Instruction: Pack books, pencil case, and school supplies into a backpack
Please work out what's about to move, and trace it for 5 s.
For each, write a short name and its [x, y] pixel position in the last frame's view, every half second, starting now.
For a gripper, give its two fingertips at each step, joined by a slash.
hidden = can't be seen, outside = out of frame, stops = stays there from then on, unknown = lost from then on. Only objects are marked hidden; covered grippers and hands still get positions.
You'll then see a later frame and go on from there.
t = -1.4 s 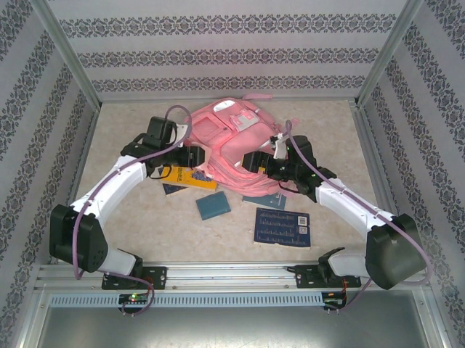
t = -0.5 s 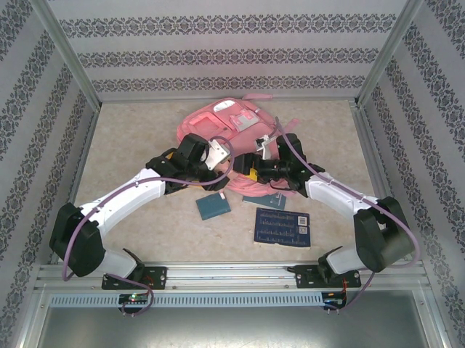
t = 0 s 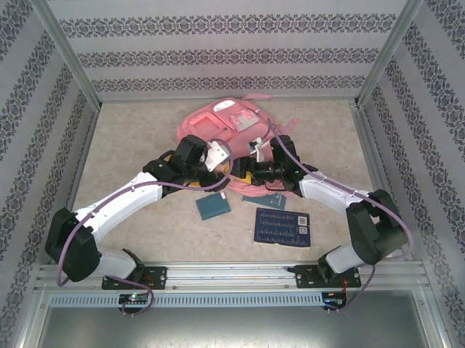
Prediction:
light pink pencil case: [228, 170] [248, 165] [268, 160] [288, 156] [302, 163] [302, 163] [297, 162] [289, 158] [282, 154] [275, 151] [273, 158]
robot's left gripper: [219, 165]/[230, 178] [220, 167]/[230, 180] [221, 156]/[236, 173] [251, 142]/[265, 150] [260, 153]/[265, 155] [258, 149]/[258, 149] [247, 130]/[248, 130] [244, 137]/[255, 140] [256, 145]/[270, 155] [269, 145]/[275, 150] [266, 139]/[266, 140]
robot's right gripper: [224, 170]/[234, 175] [223, 171]/[229, 174] [249, 159]/[256, 164] [286, 154]/[296, 159] [298, 162]/[308, 168] [298, 162]/[308, 169] [291, 158]/[298, 166] [278, 144]/[280, 154] [276, 141]/[276, 151] [276, 141]/[276, 151] [273, 150]/[275, 160]

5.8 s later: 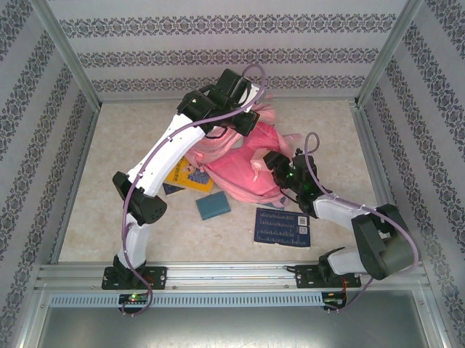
pink backpack: [238, 152] [238, 153] [238, 152] [238, 150] [236, 149] [234, 147] [231, 145] [228, 142] [223, 137] stops
light pink pencil case: [264, 159] [245, 146] hidden hidden hidden hidden hidden hidden hidden hidden hidden
robot's left gripper: [255, 122]/[256, 122] [256, 120]/[256, 120] [260, 115]/[260, 115] [260, 113]/[260, 113] [256, 112]/[256, 112] [256, 118]/[256, 118] [255, 128]/[256, 128] [250, 135]/[259, 135] [207, 160]/[220, 158] [200, 189]/[211, 185] [206, 202]/[215, 197]
robot's right gripper: [264, 155]/[268, 164] [245, 136]/[248, 145] [212, 140]/[215, 149] [213, 139]/[220, 151] [237, 146]/[246, 158] [256, 163]/[273, 166] [258, 190]/[271, 191] [252, 184]/[266, 185] [236, 195]/[247, 196] [228, 204]/[237, 206] [225, 208]/[237, 210]

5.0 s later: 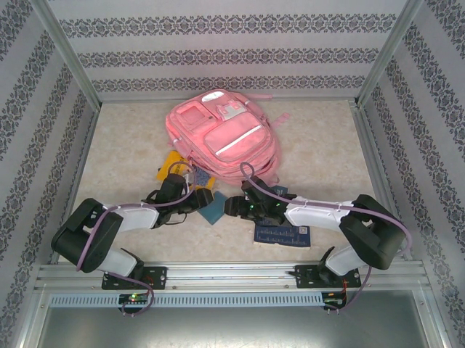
small teal notebook: [215, 208] [222, 210] [225, 209] [228, 208] [231, 208] [233, 203] [232, 199] [233, 196] [235, 195] [252, 195] [265, 198]
robot's left gripper: [206, 202]/[215, 197] [212, 210]/[220, 205] [219, 207]/[222, 205] [222, 207]/[224, 205] [226, 205]/[226, 205] [226, 202]/[226, 202] [225, 196]/[225, 196] [225, 194]/[225, 194] [226, 193]/[227, 193] [226, 183]/[231, 180] [226, 135]/[237, 134]
robot's right gripper: [225, 208]/[238, 211] [225, 206]/[236, 210] [227, 204]/[236, 209] [230, 203]/[237, 208] [235, 203]/[242, 208] [238, 197]/[249, 203] [237, 190]/[245, 196] [236, 190]/[242, 196] [236, 193]/[238, 195] [254, 192]/[256, 193] [265, 199]/[267, 200]

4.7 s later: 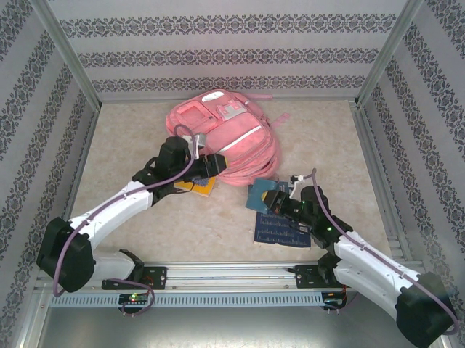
pink backpack: [223, 137] [223, 137] [224, 137] [225, 137] [226, 138] [229, 144] [231, 147] stops
small teal notebook: [262, 196] [267, 200] [271, 201] [274, 199] [276, 185] [275, 167] [273, 158] [270, 152] [267, 152] [264, 151] [259, 151]
robot's left gripper: [221, 165]/[230, 163] [226, 119]/[237, 118] [231, 135]/[241, 137] [237, 146]/[241, 146] [238, 139]/[238, 139] [239, 124]/[239, 124] [239, 138]/[249, 141] [244, 148]/[257, 158] [248, 148]/[260, 158] [257, 147]/[257, 148] [246, 128]/[247, 128]
robot's right gripper: [262, 195]/[264, 196] [266, 199]/[269, 200] [273, 199]/[276, 201] [273, 199]/[276, 201] [274, 186]/[276, 188] [276, 165]/[277, 168] [266, 147]/[266, 150] [262, 145]/[262, 147] [260, 146]/[260, 147] [260, 147]/[260, 149] [263, 161]/[264, 162]

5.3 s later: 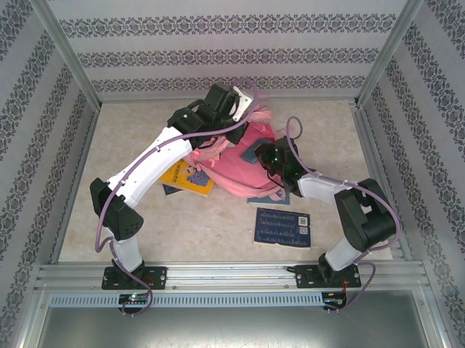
pink backpack: [233, 148] [233, 148] [233, 148] [233, 149] [224, 141] [215, 132] stops
small teal notebook: [256, 151] [246, 134] [246, 133] [249, 136] hidden hidden hidden hidden hidden hidden hidden
thin blue-grey book: [268, 193] [268, 193] [268, 193] [268, 193] [268, 193] [266, 193] [256, 191] stops
robot's left gripper: [244, 125]/[244, 125] [245, 126]/[245, 126] [242, 122]/[242, 122] [246, 129]/[246, 129] [230, 109]/[230, 109] [242, 146]/[250, 145] [220, 177]/[231, 175] [233, 190]/[243, 189] [238, 191]/[247, 190] [240, 194]/[247, 191] [242, 188]/[248, 184]
robot's right gripper: [256, 149]/[257, 151] [246, 126]/[249, 131] [246, 130]/[256, 141] [271, 162]/[283, 169] [290, 193]/[297, 198] [279, 192]/[286, 196] [269, 191]/[277, 194] [273, 188]/[279, 192] [268, 191]/[274, 195] stops

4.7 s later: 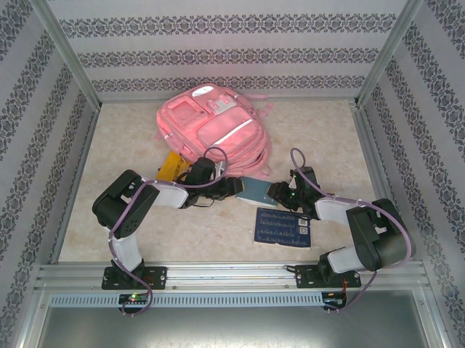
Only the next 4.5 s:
thin blue-grey book: [259, 191] [260, 189] [261, 187] [260, 188] [258, 183] [257, 177] [256, 171] [256, 170] [257, 171] [270, 178]
robot's left gripper: [241, 192]/[247, 189] [244, 184]/[249, 180] [245, 182]/[249, 177] [257, 196]/[261, 193] [255, 194]/[257, 193] [250, 179]/[252, 179] [251, 183]/[251, 183] [252, 182]/[252, 182] [252, 184]/[252, 184] [242, 153]/[252, 152]
robot's right gripper: [267, 191]/[273, 195] [268, 190]/[274, 195] [269, 190]/[274, 195] [268, 190]/[273, 195] [264, 187]/[273, 193] [274, 173]/[285, 179] [274, 169]/[280, 174] [270, 172]/[274, 174] [270, 173]/[270, 173] [281, 179]/[283, 179]

